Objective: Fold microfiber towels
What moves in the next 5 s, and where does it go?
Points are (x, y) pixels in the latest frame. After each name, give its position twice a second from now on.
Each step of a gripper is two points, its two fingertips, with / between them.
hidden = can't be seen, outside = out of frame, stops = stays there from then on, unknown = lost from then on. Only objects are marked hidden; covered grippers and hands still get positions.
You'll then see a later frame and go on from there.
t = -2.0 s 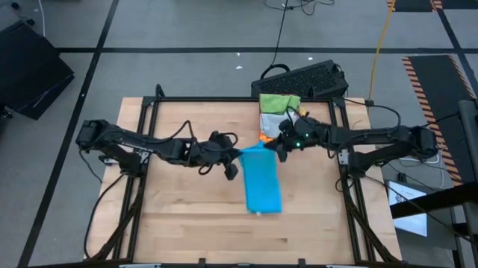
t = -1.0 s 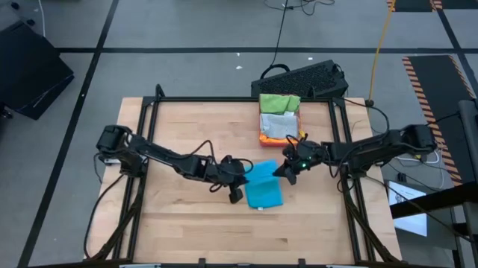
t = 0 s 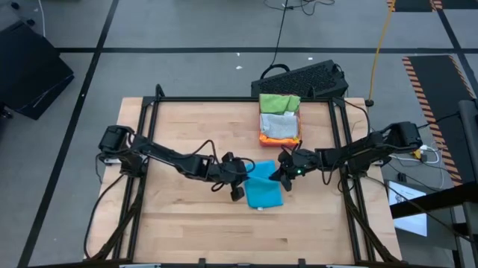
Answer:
robot's left gripper: (249, 177)/(249, 178) (249, 177)/(250, 180) (249, 181)/(251, 187) (252, 176)/(256, 183) (251, 171)/(255, 177) (249, 171)/(254, 176) (249, 166)/(255, 169) (240, 157)/(245, 163) (244, 149)/(248, 159) (241, 160)/(245, 170) (243, 172)/(244, 176)
robot's right gripper: (269, 178)/(269, 178) (270, 185)/(270, 182) (276, 195)/(277, 190) (272, 191)/(272, 188) (276, 198)/(276, 196) (276, 196)/(276, 195) (270, 202)/(270, 202) (268, 192)/(268, 192) (269, 165)/(269, 165) (274, 166)/(275, 166) (273, 165)/(278, 163)

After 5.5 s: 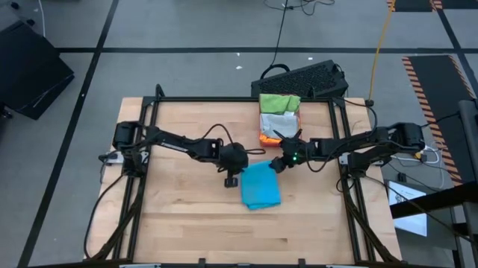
robot's left gripper: (243, 170)/(243, 170) (243, 173)/(243, 173) (245, 174)/(245, 174) (245, 177)/(245, 177) (241, 172)/(241, 172) (243, 168)/(243, 169) (243, 169)/(243, 171) (242, 174)/(242, 180) (242, 170)/(244, 178) (248, 163)/(252, 171) (256, 184)/(260, 191)
robot's right gripper: (268, 165)/(274, 162) (266, 168)/(268, 157) (266, 167)/(266, 155) (264, 170)/(263, 161) (264, 164)/(264, 164) (269, 168)/(269, 168) (270, 171)/(270, 171) (271, 181)/(271, 180) (269, 188)/(269, 187) (269, 199)/(267, 193) (279, 189)/(275, 182)

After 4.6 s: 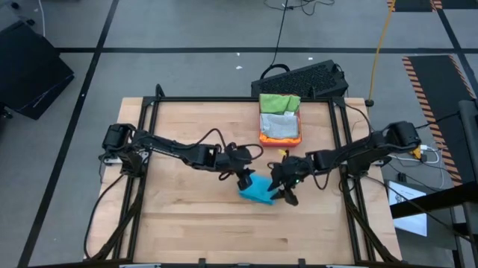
blue microfiber towel: (258, 189) (259, 190) (258, 189) (257, 188) (257, 189) (257, 190) (258, 191) (262, 183) (264, 157) (279, 123) (287, 104)
robot's left gripper: (250, 163)/(254, 171) (255, 187)/(258, 194) (255, 180)/(260, 186) (247, 159)/(250, 165) (253, 155)/(255, 163) (253, 172)/(253, 182) (252, 184)/(251, 187) (256, 178)/(256, 178) (256, 156)/(256, 156) (269, 121)/(269, 122) (282, 100)/(282, 100)
robot's right gripper: (270, 199)/(268, 192) (282, 187)/(279, 181) (278, 179)/(276, 174) (267, 193)/(267, 192) (269, 191)/(269, 191) (276, 187)/(276, 187) (276, 186)/(276, 186) (272, 173)/(272, 172) (280, 145)/(282, 139) (302, 125)/(305, 120) (305, 126)/(308, 121)

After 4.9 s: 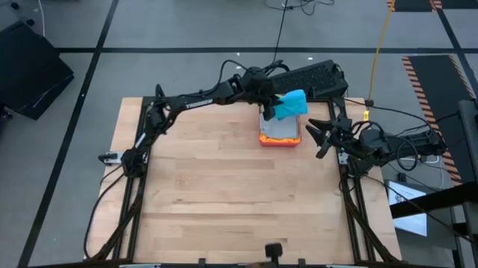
blue microfiber towel: (288, 105) (277, 99) (280, 105) stops
robot's left gripper: (282, 102)/(282, 103) (271, 97)/(271, 97) (274, 100)/(274, 101) (270, 98)/(271, 101) (269, 92)/(272, 98) (255, 75)/(260, 80) (244, 84)/(245, 86) (246, 99)/(246, 100) (244, 96)/(245, 96) (246, 100)/(247, 101) (247, 104)/(248, 105)
robot's right gripper: (305, 125)/(308, 121) (304, 127)/(307, 122) (304, 126)/(307, 122) (304, 126)/(307, 122) (305, 125)/(308, 121) (294, 115)/(296, 112) (273, 92)/(273, 92) (275, 95)/(275, 95) (284, 102)/(284, 102) (283, 98)/(283, 98) (269, 102)/(269, 102)

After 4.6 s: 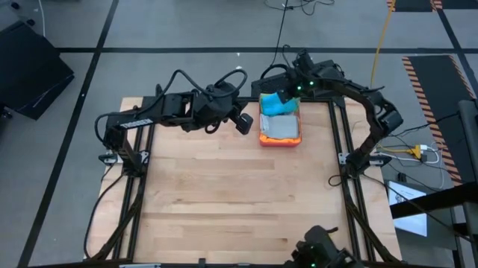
robot's left gripper: (247, 101)/(247, 102) (248, 105)/(249, 106) (248, 106)/(249, 107) (236, 96)/(237, 98) (214, 107)/(214, 108) (207, 124)/(207, 124) (204, 137)/(205, 138) (212, 135)/(212, 135) (211, 130)/(211, 131) (210, 124)/(210, 124) (209, 121)/(209, 122)
robot's right gripper: (279, 97)/(279, 97) (269, 103)/(269, 103) (273, 98)/(273, 98) (288, 102)/(288, 102) (298, 108)/(298, 108) (286, 128)/(286, 128) (287, 147)/(287, 147) (297, 147)/(297, 147) (303, 150)/(303, 150) (302, 154)/(302, 154) (298, 160)/(298, 160)

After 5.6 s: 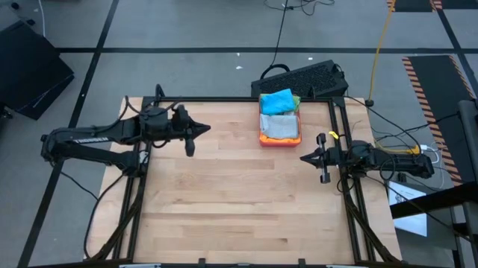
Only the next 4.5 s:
robot's left gripper: (211, 127)/(211, 127) (210, 144)/(210, 144) (198, 152)/(198, 152) (193, 155)/(193, 155) (189, 156)/(189, 156) stops

